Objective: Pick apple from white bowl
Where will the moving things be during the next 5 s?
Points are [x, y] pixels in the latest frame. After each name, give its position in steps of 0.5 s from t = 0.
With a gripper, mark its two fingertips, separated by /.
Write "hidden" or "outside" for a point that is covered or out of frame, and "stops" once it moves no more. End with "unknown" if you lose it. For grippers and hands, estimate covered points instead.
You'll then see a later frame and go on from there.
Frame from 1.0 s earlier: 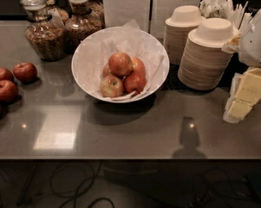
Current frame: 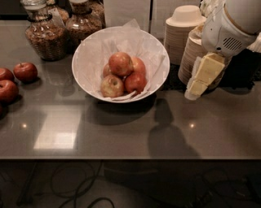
robot gripper with yellow fingers: [190, 98]/[191, 37] [182, 96]/[185, 35] [163, 91]/[169, 33] [143, 89]/[147, 35] [129, 92]/[132, 39] [126, 90]/[129, 40] [124, 88]/[127, 41] [121, 86]/[126, 42] [119, 84]/[124, 43] [119, 86]/[123, 48] [117, 84]/[122, 50]

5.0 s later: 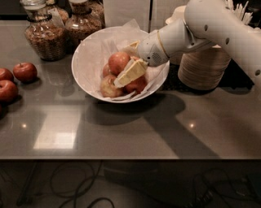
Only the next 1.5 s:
robot gripper with yellow fingers: [117, 84]/[122, 50] [115, 79]/[118, 55] [115, 75]/[117, 58] [114, 74]/[116, 56]

